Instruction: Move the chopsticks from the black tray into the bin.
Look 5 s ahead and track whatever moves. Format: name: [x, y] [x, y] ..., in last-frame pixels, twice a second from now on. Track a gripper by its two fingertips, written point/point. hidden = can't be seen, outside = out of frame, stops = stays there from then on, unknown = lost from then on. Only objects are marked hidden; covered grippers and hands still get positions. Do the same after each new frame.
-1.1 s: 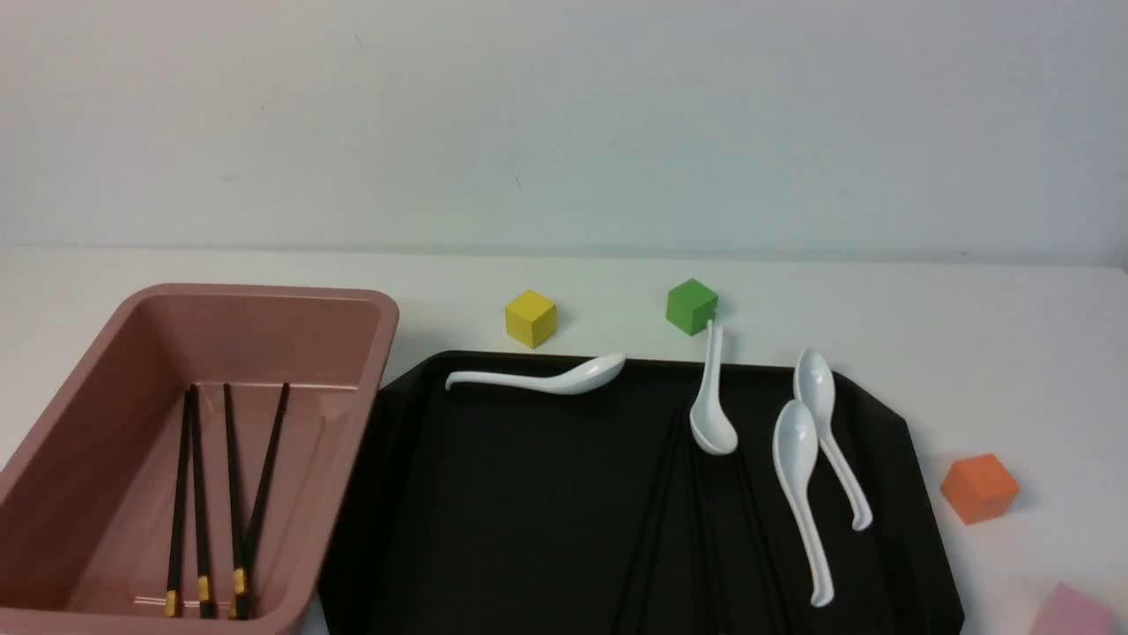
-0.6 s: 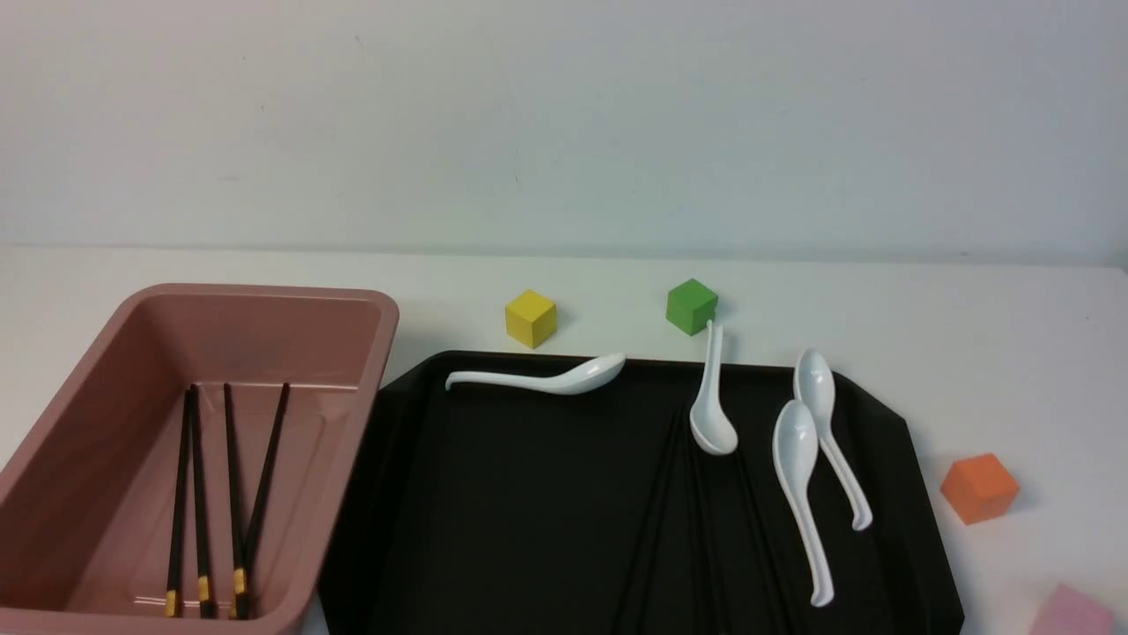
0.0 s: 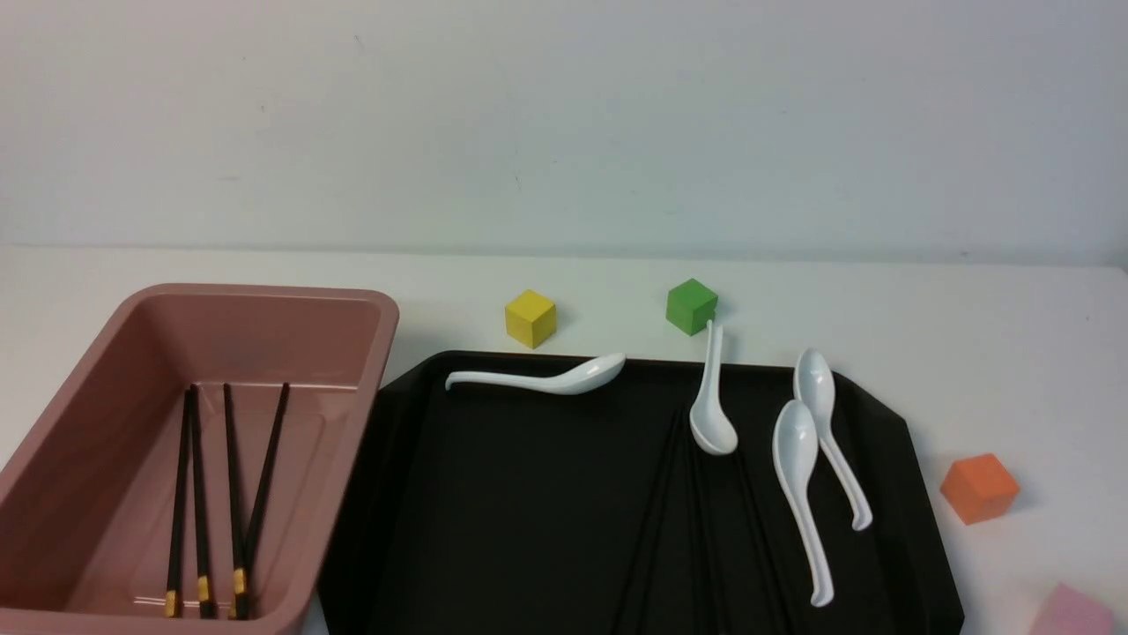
black chopstick with gold band: [643, 533] [643, 533] [643, 533] [643, 533] [643, 533] [643, 533] [643, 533] [463, 490] [283, 448] [205, 493] [192, 497]
black chopstick with gold band: [657, 533] [657, 533] [657, 533] [657, 533] [657, 533] [657, 533] [657, 533] [473, 490] [289, 448] [216, 497] [215, 499]
robot's left gripper: outside outside [220, 523]/[220, 523] outside [540, 624]/[597, 628] [594, 588]/[664, 599] [599, 615]/[615, 619] [458, 433]/[475, 433] [178, 491]/[196, 486] [163, 506]/[199, 495] [66, 595]/[66, 595]

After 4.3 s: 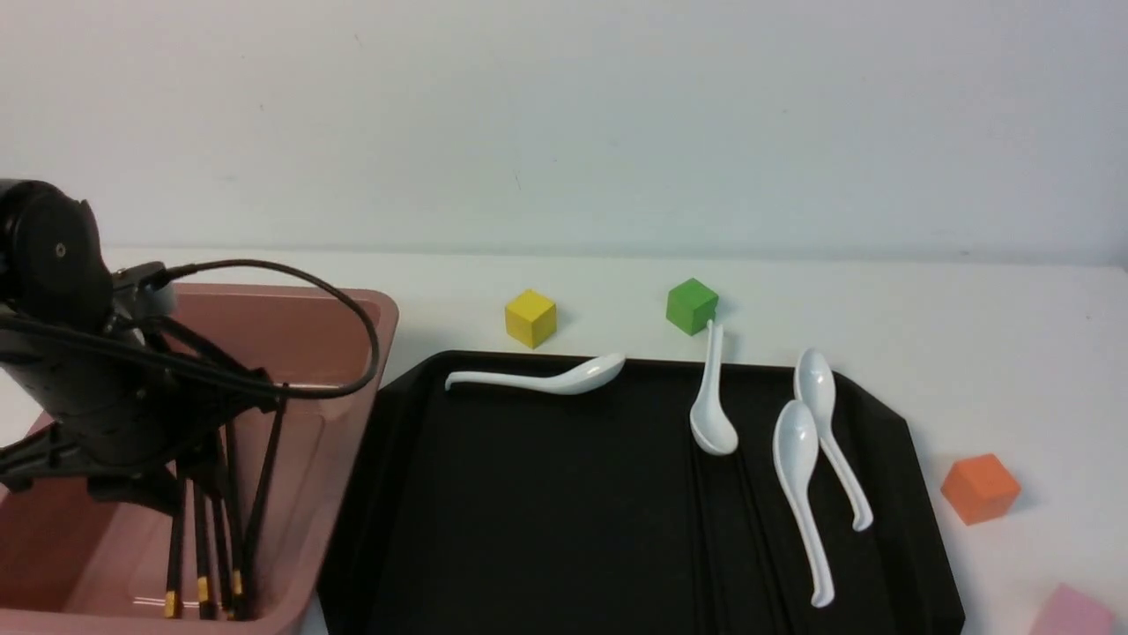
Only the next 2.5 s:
black chopstick with gold band: [210, 492] [197, 495] [185, 498] [175, 501] stops
robot's left gripper: [182, 501]/[218, 488] [89, 521]/[89, 521] outside outside outside outside

